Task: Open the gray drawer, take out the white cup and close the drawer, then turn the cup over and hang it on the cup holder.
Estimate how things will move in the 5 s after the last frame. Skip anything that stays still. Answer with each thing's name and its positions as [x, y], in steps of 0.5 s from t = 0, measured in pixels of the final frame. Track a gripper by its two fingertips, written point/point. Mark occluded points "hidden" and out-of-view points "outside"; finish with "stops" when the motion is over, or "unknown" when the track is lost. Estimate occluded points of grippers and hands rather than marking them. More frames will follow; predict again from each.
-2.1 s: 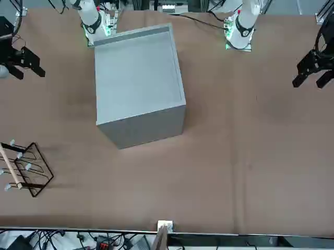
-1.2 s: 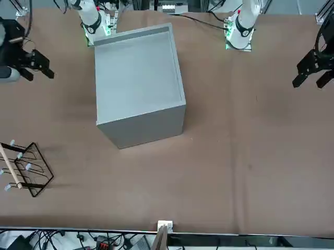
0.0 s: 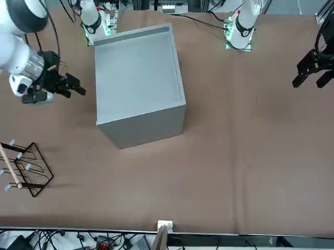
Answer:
gray-fronted wooden drawer: hidden hidden hidden hidden hidden hidden hidden hidden [108, 95] [96, 97] [89, 99]
white cup: hidden hidden hidden hidden hidden hidden hidden hidden hidden [91, 107] [85, 108]
left gripper: [85, 93]/[70, 96] [97, 96]/[81, 101] [99, 94]/[85, 100] [101, 92]/[88, 99] [103, 92]/[90, 100] [104, 93]/[91, 102] [105, 94]/[91, 104] [98, 95]/[85, 105] [84, 96]/[72, 108] [72, 97]/[60, 110] [64, 98]/[53, 111]

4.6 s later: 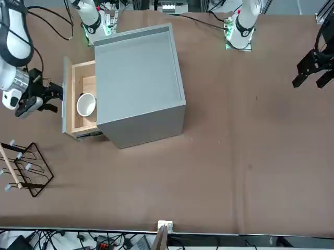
gray-fronted wooden drawer: [93, 98] [88, 99] [84, 100] stops
white cup: [89, 107] [83, 109] [80, 110] [79, 110] [79, 110] [79, 110] [79, 110] [79, 110] [79, 111] [79, 111] [68, 98]
left gripper: [69, 97]/[57, 110] [62, 98]/[51, 111] [55, 98]/[44, 110] [46, 96]/[32, 107] [52, 96]/[37, 105] [72, 95]/[57, 105] [86, 96]/[72, 108] [92, 100]/[81, 110] [90, 104]/[83, 110] [89, 108]/[85, 110] [79, 91]/[75, 93]

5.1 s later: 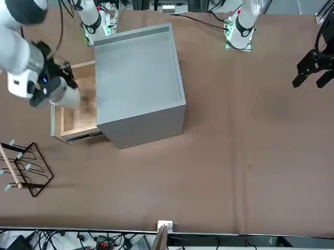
white cup: [65, 94] [28, 85] [23, 98] [18, 112] [34, 120] [48, 121] stops
left gripper: [76, 86]/[72, 89] [42, 77]/[38, 80] [36, 92]/[32, 94] [30, 106]/[26, 108] [46, 114]/[42, 116] [57, 114]/[54, 116] [60, 112]/[53, 118] [63, 110]/[52, 121] [52, 106]/[39, 118] [51, 108]/[41, 118] [61, 109]/[56, 114]

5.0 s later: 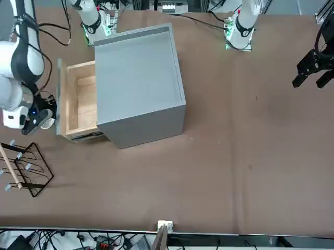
gray-fronted wooden drawer: [88, 99] [105, 96] [118, 93] hidden hidden hidden hidden hidden hidden hidden hidden
left gripper: [61, 109]/[56, 114] [79, 108]/[76, 111] [92, 106]/[90, 109] [99, 106]/[96, 109] [101, 106]/[98, 109] [94, 106]/[91, 110] [79, 104]/[71, 109] [61, 98]/[45, 106] [37, 92]/[21, 102] [7, 85]/[0, 97] [14, 91]/[5, 104]

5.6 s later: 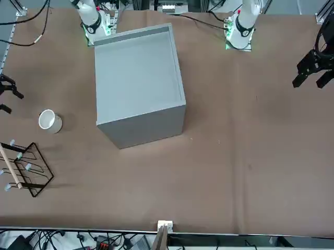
white cup: [50, 121] [50, 121] [50, 121] [50, 121] [50, 121] [50, 121] [50, 121] [49, 122] [48, 123] [43, 122] [19, 111]
left gripper: [23, 97]/[10, 111] [33, 101]/[23, 115] [38, 104]/[29, 117] [41, 106]/[31, 120] [44, 108]/[34, 122] [48, 108]/[40, 122] [46, 110]/[40, 120] [45, 112]/[40, 119] [43, 113]/[40, 118] [37, 114]/[34, 117] [11, 104]/[9, 107]

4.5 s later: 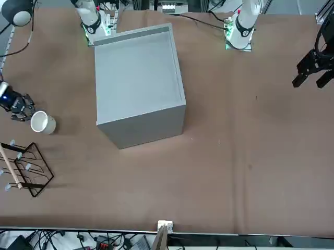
white cup: [43, 122] [19, 111] [5, 110] [1, 124] [3, 133] [4, 134] [4, 132] [5, 131] [7, 136] [8, 141] [9, 143]
left gripper: [37, 114]/[34, 117] [11, 104]/[9, 107] [0, 102]/[0, 105] [0, 114]/[0, 117] [0, 121]/[0, 123] [0, 121]/[0, 122] [0, 118]/[0, 120] [0, 116]/[0, 117] [4, 123]/[2, 124] [8, 130]/[4, 130] [9, 134]/[5, 133]

